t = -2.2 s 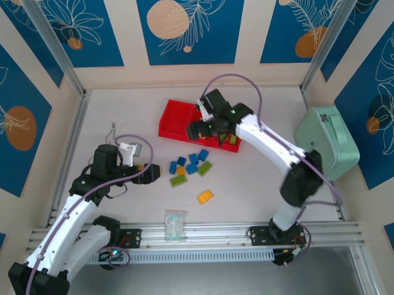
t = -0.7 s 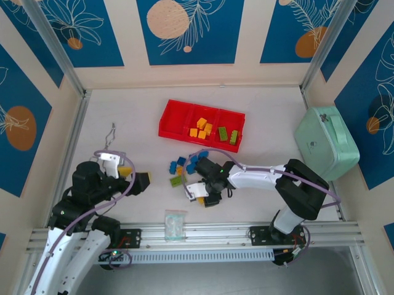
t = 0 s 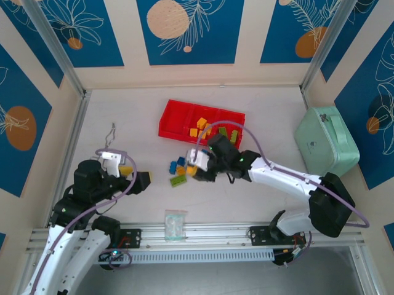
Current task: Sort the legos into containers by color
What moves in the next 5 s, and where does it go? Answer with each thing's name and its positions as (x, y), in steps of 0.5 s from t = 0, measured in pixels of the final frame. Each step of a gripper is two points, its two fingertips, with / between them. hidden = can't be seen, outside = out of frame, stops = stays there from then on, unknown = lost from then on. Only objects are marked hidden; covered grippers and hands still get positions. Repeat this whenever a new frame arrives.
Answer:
long orange lego brick: (195, 170) hidden (203, 125) (199, 127) (199, 127) (199, 127) (199, 127) (199, 127) (199, 127) (199, 127) hidden
robot's left gripper: (133, 169)/(151, 172) (132, 169)/(150, 173) (132, 168)/(149, 173) (132, 168)/(150, 171) (157, 181)/(176, 188) (168, 175)/(183, 183) (174, 176)/(185, 184) (178, 175)/(186, 181) (172, 179)/(181, 185) (171, 182)/(179, 187) (170, 184)/(174, 186)
robot's right gripper: (194, 173)/(195, 168) (199, 119)/(203, 118) (199, 119)/(204, 121) (197, 118)/(215, 122) (223, 141)/(243, 142) (235, 147)/(256, 149) (236, 153)/(257, 155) (236, 156)/(256, 158) (234, 157)/(254, 159) (234, 158)/(254, 160) (239, 157)/(259, 160)

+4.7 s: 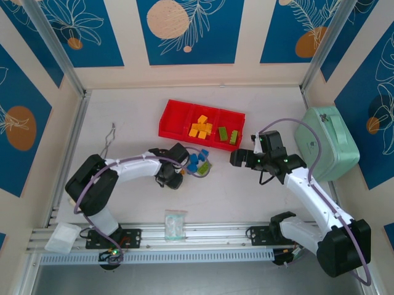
robot's left gripper: (171, 182)/(176, 185) (171, 175)/(176, 177) (196, 147)/(201, 148) (217, 132)/(222, 133) (226, 130)/(230, 131) (222, 127)/(234, 130) (207, 141)/(223, 150) (199, 159)/(213, 169) (200, 161)/(211, 169) (200, 165)/(208, 171) (200, 165)/(207, 170)
robot's right gripper: (234, 158)/(254, 161) (244, 154)/(265, 158) (248, 157)/(269, 162) (250, 159)/(271, 164) (250, 161)/(271, 165) (246, 162)/(267, 165) (245, 162)/(265, 165) stops

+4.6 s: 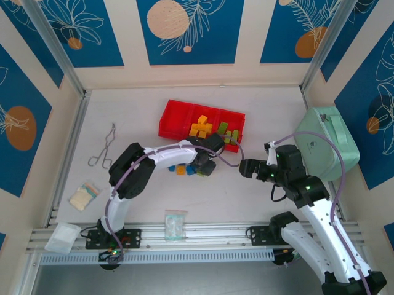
long green lego brick: (204, 169) (202, 169) (201, 169) hidden hidden hidden (230, 127) stops
robot's left gripper: (200, 165)/(208, 171) (200, 165)/(207, 170) (198, 167)/(204, 170) (208, 147)/(213, 150) (225, 125)/(232, 127) (221, 118)/(237, 124) (192, 134)/(213, 142) (185, 157)/(200, 164) (184, 166)/(195, 172) (183, 173)/(193, 178) (185, 172)/(197, 178)
robot's right gripper: (243, 164)/(264, 166) (243, 164)/(264, 166) (243, 164)/(264, 166) (244, 164)/(265, 166) (254, 162)/(275, 165) (255, 167)/(277, 167) (252, 171)/(274, 169) (237, 175)/(259, 172) (238, 173)/(260, 170) stops

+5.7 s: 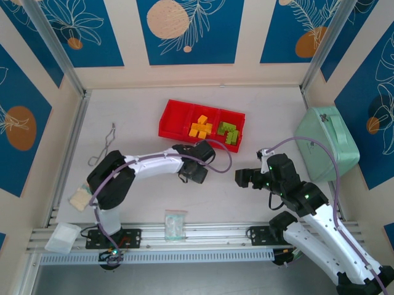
robot's left gripper: (188, 171)/(200, 177) (195, 167)/(207, 173) (191, 166)/(202, 170) (193, 165)/(201, 169) (194, 140)/(203, 144) (194, 119)/(202, 122) (192, 118)/(207, 122) (175, 150)/(194, 157) (171, 172)/(187, 176) (178, 172)/(192, 175) (180, 170)/(191, 173)

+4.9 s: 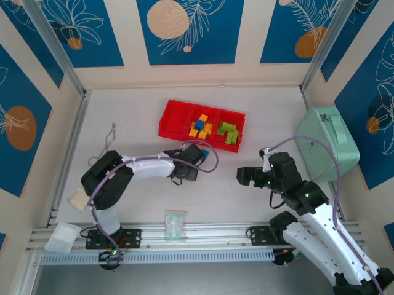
robot's left gripper: (179, 170)/(191, 173) (182, 168)/(189, 170) (182, 161)/(188, 162) (179, 142)/(185, 143) (197, 115)/(203, 117) (201, 111)/(208, 113) (201, 111)/(216, 115) (194, 118)/(207, 122) (197, 121)/(208, 123) (198, 125)/(209, 128) (196, 121)/(206, 124)

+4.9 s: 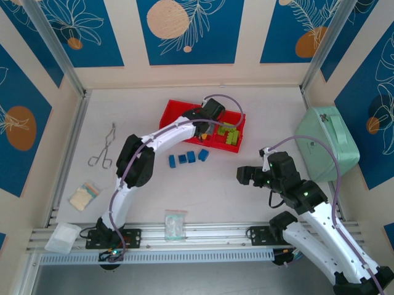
blue lego brick: hidden hidden hidden (201, 125) (201, 125) (201, 125) (201, 125) (200, 124) (199, 124) (194, 122) (188, 118)
robot's left gripper: (196, 121)/(207, 124) (200, 130)/(208, 131) (202, 126)/(214, 128) (168, 117)/(189, 122) (126, 144)/(150, 148) (125, 162)/(147, 170) (129, 163)/(150, 171) (128, 163)/(149, 170) (126, 162)/(148, 169) stops
robot's right gripper: (241, 170)/(263, 170) (241, 170)/(263, 169) (242, 169)/(263, 169) (222, 151)/(239, 138) (206, 133)/(211, 116) (202, 130)/(204, 114) (202, 130)/(203, 116) (199, 134)/(200, 121) (200, 131)/(201, 124) (197, 129)/(197, 121) (178, 123)/(179, 115)

